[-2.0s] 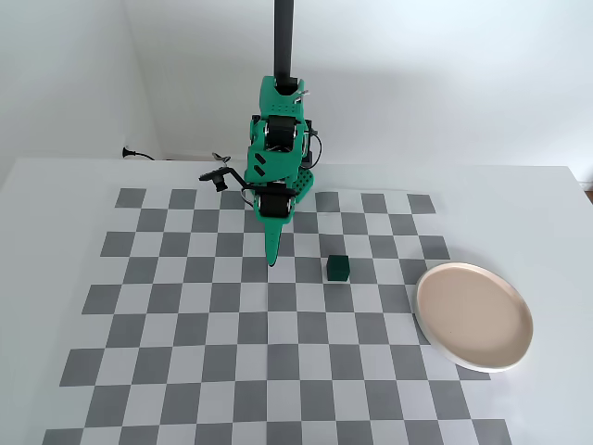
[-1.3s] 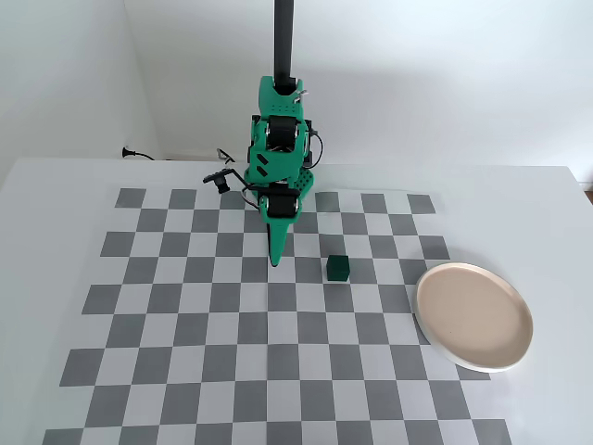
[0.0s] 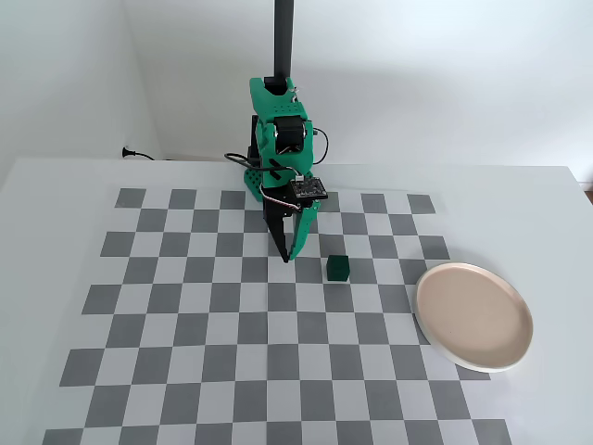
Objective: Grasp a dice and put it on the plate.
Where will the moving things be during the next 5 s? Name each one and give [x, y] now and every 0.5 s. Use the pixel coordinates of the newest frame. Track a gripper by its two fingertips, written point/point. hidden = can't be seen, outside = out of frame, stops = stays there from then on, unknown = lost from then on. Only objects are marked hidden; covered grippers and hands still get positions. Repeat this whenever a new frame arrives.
dark green cube: [338, 268] [338, 268] [338, 268] [338, 268] [338, 268] [338, 268] [338, 268] [339, 264] [346, 245] [361, 230] [394, 234]
gripper: [288, 263]/[288, 263] [306, 246]/[327, 239] [319, 245]/[350, 233] [325, 253]/[358, 242] [324, 265]/[357, 255] [322, 273]/[353, 264] [326, 277]/[356, 268] [327, 279]/[343, 274] [333, 265]/[348, 260] [352, 240]/[367, 233] [379, 243]/[394, 235]

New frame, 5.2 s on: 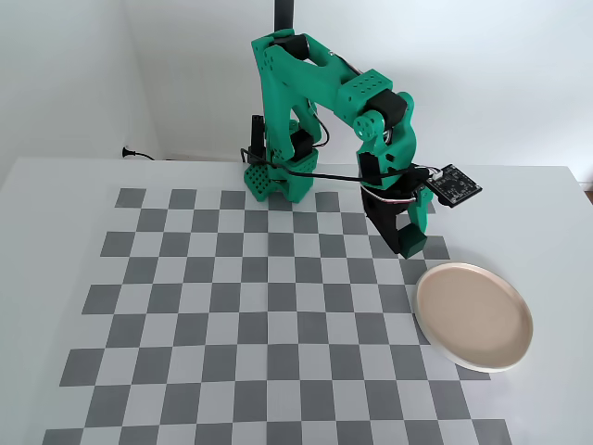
dark green cube: [410, 241] [457, 273] [484, 296] [479, 312] [477, 319] stops
gripper: [397, 253]/[412, 245] [442, 283]/[456, 273] [470, 305]/[483, 295] [468, 312]/[484, 300] [459, 289]/[471, 280] [437, 229]/[437, 229] [400, 192]/[400, 192] [318, 220]/[318, 220] [285, 246]/[285, 246] [272, 263]/[272, 263] [271, 270]/[271, 270]

